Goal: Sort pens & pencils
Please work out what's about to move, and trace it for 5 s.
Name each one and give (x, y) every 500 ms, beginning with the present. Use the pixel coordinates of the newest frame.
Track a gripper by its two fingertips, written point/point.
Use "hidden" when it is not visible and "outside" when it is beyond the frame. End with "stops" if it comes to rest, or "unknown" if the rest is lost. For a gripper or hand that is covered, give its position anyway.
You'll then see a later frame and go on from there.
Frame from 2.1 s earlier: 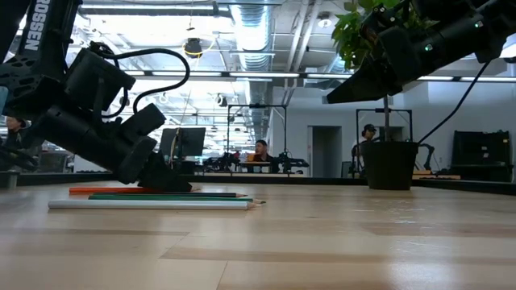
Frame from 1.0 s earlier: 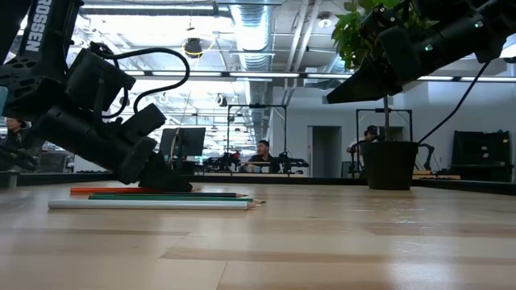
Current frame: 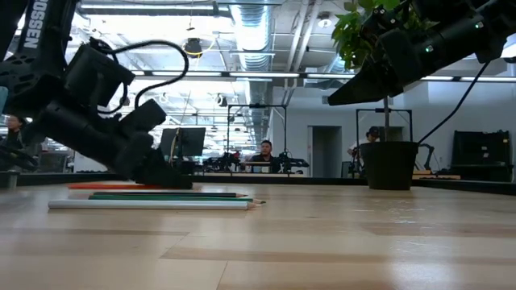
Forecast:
orange pencil: (134, 187) (137, 176) (139, 172) (140, 146) (141, 121) (147, 99) (158, 77) hidden hidden hidden hidden
robot's left gripper: (189, 185)/(189, 185) (191, 174)/(191, 174) (192, 169)/(192, 169) (196, 149)/(196, 149) (192, 114)/(192, 114) (197, 97)/(197, 97) (206, 80)/(206, 80) (178, 25)/(177, 24) outside outside outside
robot's right gripper: (329, 100)/(330, 101) (329, 100)/(329, 101) (329, 100)/(329, 101) (329, 100)/(329, 101) (329, 99)/(329, 101) (329, 99)/(329, 101) (329, 99)/(329, 101) (331, 94)/(330, 97) (334, 64)/(331, 71) (340, 53)/(336, 61) (339, 49)/(335, 58)

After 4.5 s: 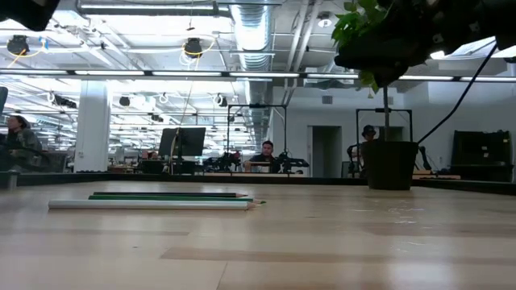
robot's left gripper: outside outside outside outside (113, 45)/(108, 38) (174, 86)/(175, 83) (196, 116)/(196, 114) (202, 153)/(201, 151) (192, 164)/(191, 162) (200, 182)/(200, 181) (208, 186)/(208, 185)
robot's right gripper: (340, 53)/(336, 61) (339, 49)/(335, 58) (338, 48)/(335, 56) (338, 48)/(335, 56) (338, 48)/(334, 57) (341, 63)/(337, 70) (340, 75)/(337, 80) (348, 94)/(345, 98) (348, 94)/(345, 97) (346, 89)/(343, 93) (346, 88)/(342, 92)

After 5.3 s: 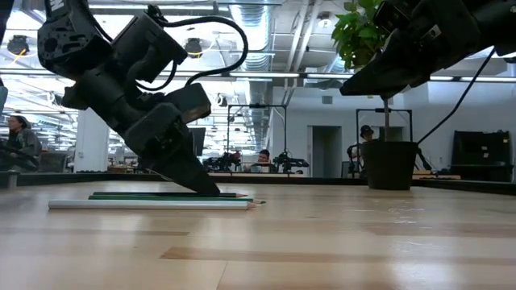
robot's left gripper: (215, 195)/(215, 194) (218, 198)/(218, 197) (224, 205)/(224, 205) (221, 208)/(221, 209) (218, 209)/(219, 210) (218, 209)/(219, 210) (223, 210)/(224, 212) (223, 212)/(223, 213) (223, 212)/(223, 213) (229, 212)/(230, 214) (227, 212)/(227, 213)

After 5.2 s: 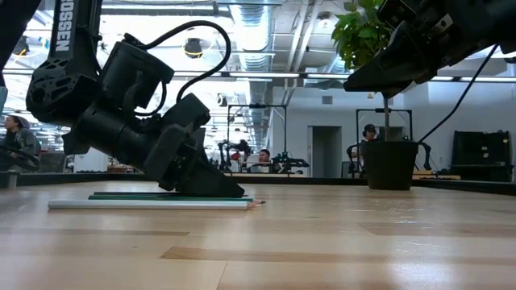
black pencil: (170, 194) (170, 194) (172, 194) (173, 194) (174, 193) (175, 193) (172, 183) (168, 157) (168, 114) (168, 70) (139, 45)
robot's left gripper: (227, 213)/(227, 214) (227, 213)/(227, 214) (227, 213)/(227, 214) (227, 213)/(227, 214) (227, 214)/(227, 214) (229, 209)/(229, 209) (233, 198)/(233, 198) (236, 157)/(236, 156) (232, 90)/(232, 90) (225, 55)/(225, 54) (207, 23)/(206, 22)

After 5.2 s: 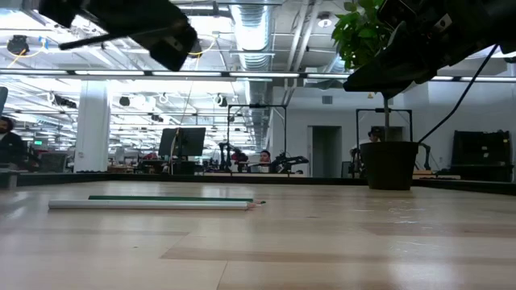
robot's left gripper: (179, 17)/(178, 16) outside outside outside outside outside outside outside outside (151, 23)/(149, 16) (190, 78)/(190, 73)
robot's right gripper: (350, 82)/(345, 88) (348, 77)/(343, 83) (341, 57)/(337, 65) (340, 56)/(337, 64) (340, 56)/(337, 65) (341, 56)/(337, 65) (341, 56)/(337, 65) (341, 57)/(337, 65) (341, 57)/(337, 65) (344, 65)/(340, 73) (348, 78)/(344, 84)

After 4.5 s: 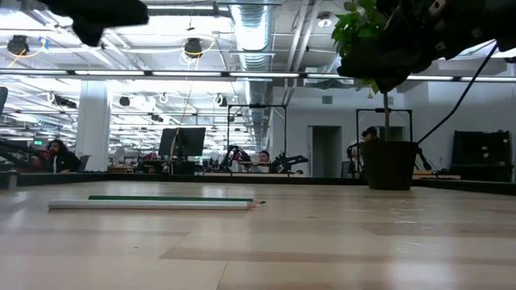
robot's left gripper: (151, 23)/(149, 16) (190, 78)/(190, 73) (209, 126)/(207, 123) (208, 148)/(205, 144) (198, 158)/(194, 155) (204, 154)/(201, 151) (205, 155)/(203, 152) (216, 164)/(213, 161) (227, 196)/(226, 196) (228, 196)/(227, 195) (232, 201)/(232, 201)
robot's right gripper: (344, 65)/(340, 73) (348, 78)/(344, 84) stops

